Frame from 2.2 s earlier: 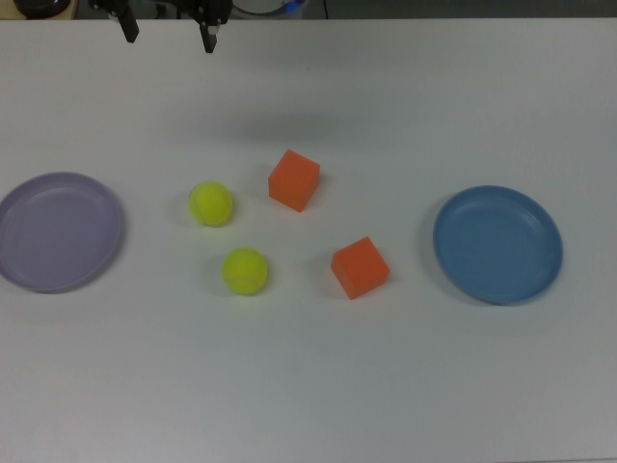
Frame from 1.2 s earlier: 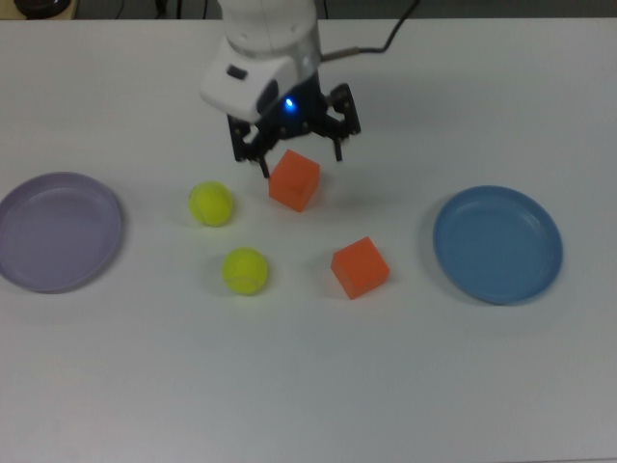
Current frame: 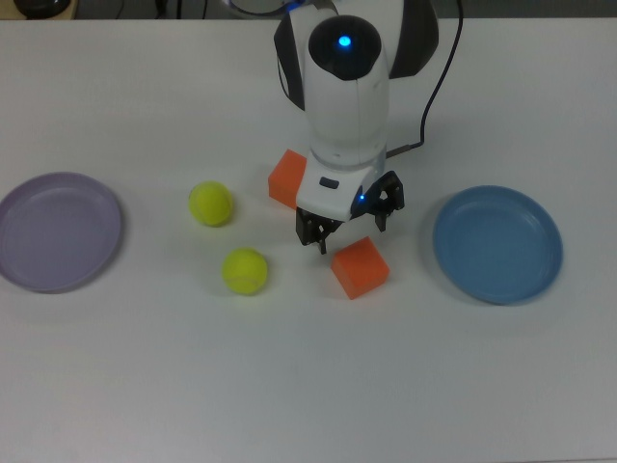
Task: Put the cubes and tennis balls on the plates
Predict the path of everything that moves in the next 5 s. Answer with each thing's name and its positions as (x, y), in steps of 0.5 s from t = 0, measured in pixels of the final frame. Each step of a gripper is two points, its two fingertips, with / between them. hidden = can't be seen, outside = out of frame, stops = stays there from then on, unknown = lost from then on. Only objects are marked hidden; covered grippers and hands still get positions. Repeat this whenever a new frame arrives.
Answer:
orange cube: (360, 268) (360, 268) (362, 271) (407, 258) (489, 226) (508, 223) (500, 235) stops
gripper: (323, 250)/(378, 230) (329, 268)/(381, 247) (336, 274)/(378, 257) (371, 270)/(405, 256) (486, 222)/(519, 204) (488, 225)/(519, 210) (475, 205)/(532, 189) (349, 121)/(417, 126) (281, 129)/(335, 149) (262, 136)/(313, 158) (262, 150)/(310, 172)

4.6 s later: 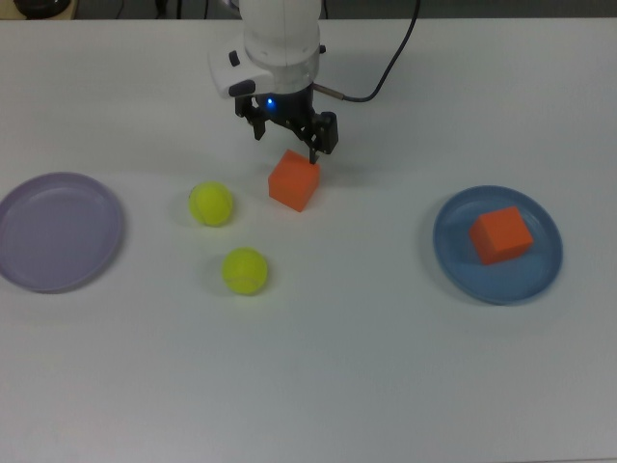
orange cube: (294, 180) (294, 180) (294, 181) (299, 182) (350, 180) (457, 176) (495, 196) (498, 210) stops
gripper: (262, 139)/(313, 161) (262, 151)/(310, 173) (266, 166)/(313, 187) (278, 181)/(312, 196) (323, 181)/(360, 191) (446, 170)/(490, 170) (475, 200)/(517, 201) (478, 212)/(520, 213) (480, 206)/(543, 207) (450, 162)/(524, 170) (278, 121)/(342, 138)

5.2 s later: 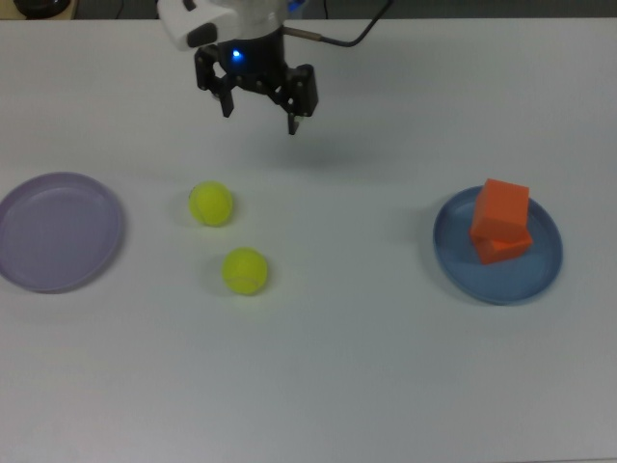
yellow tennis ball: (211, 204) (211, 204) (211, 204) (196, 203) (125, 200) (61, 199) (44, 212) (44, 220) stops
gripper: (231, 115)/(291, 131) (204, 148)/(257, 165) (189, 180)/(238, 198) (194, 200)/(236, 216) (159, 206)/(193, 221) (31, 187)/(60, 208) (28, 197)/(61, 223) (63, 188)/(111, 210) (186, 229)/(239, 243) (208, 254)/(258, 269) (232, 271)/(271, 282)

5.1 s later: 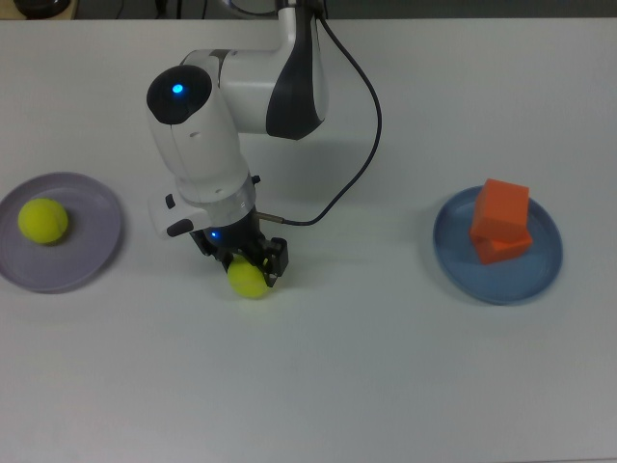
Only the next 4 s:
yellow tennis ball: (42, 221) (42, 221) (42, 221) (32, 213) (22, 204) stops
yellow tennis ball: (250, 275) (143, 250) (75, 235) stops
gripper: (234, 272)/(270, 283) (142, 248)/(176, 265) (66, 228)/(95, 248) (59, 222)/(94, 247) (77, 162)/(126, 182) (156, 92)/(222, 106) (159, 89)/(226, 103) (161, 89)/(227, 103) (165, 90)/(231, 103)

